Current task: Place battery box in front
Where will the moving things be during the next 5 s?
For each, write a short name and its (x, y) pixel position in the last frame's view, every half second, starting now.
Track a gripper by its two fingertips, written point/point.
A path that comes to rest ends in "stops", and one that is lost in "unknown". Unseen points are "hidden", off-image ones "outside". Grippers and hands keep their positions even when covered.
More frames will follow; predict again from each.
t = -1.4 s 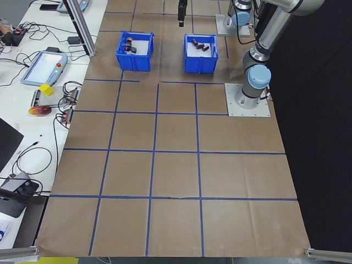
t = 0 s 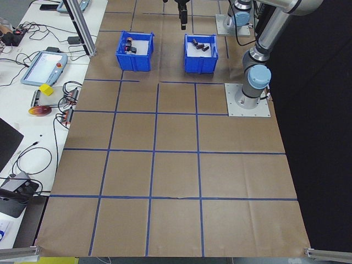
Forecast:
blue bin with push buttons: (135, 51) (135, 51) (135, 51) (135, 51) (135, 51) (135, 51) (135, 51) (134, 50) (133, 47) (132, 41) (130, 22)
left gripper: outside outside outside (138, 14)/(151, 19) (140, 26)/(154, 29) (143, 39)/(158, 40) (144, 46)/(159, 47) (144, 47)/(157, 48) (145, 43)/(153, 44) (146, 36)/(150, 37) (144, 15)/(148, 16)
right gripper: (183, 30)/(184, 27) (191, 32)/(197, 31) (199, 35)/(210, 35) (206, 38)/(223, 39) (209, 39)/(226, 40) (210, 41)/(226, 42) (210, 44)/(226, 44) (210, 46)/(224, 47) (210, 48)/(222, 49) (211, 50)/(220, 50) (213, 50)/(218, 50)

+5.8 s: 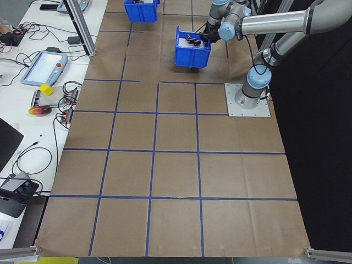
blue bin with push buttons: (142, 5) (147, 5) (153, 5) (158, 4) (162, 2) (168, 3) (173, 4) (179, 9) (183, 26) (187, 36) (189, 41)
blue bin with dark cylindrical batteries: (193, 48) (176, 49) (159, 50) (145, 48) (134, 43) (134, 45) (134, 46) stops
left gripper: outside outside outside outside outside outside outside (190, 8)/(194, 8) (196, 20)/(200, 20) (200, 28)/(204, 28) (201, 33)/(206, 33)
right gripper: (207, 46)/(211, 46) (190, 47)/(194, 47) (173, 47)/(177, 47) (158, 46)/(162, 46) (146, 42)/(150, 42) (145, 43)/(151, 43) (144, 43)/(152, 44) (144, 42)/(154, 44) (150, 35)/(163, 39) (165, 36)/(171, 36) (177, 40)/(176, 35)

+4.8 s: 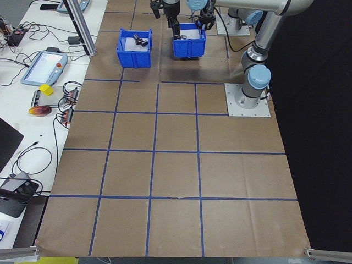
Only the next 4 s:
left gripper: (202, 32)/(206, 32) (200, 34)/(206, 34) (198, 36)/(207, 36) (195, 32)/(207, 33) outside outside outside outside outside
right gripper: (177, 39)/(175, 34) (178, 41)/(178, 36) (180, 43)/(180, 38) stops

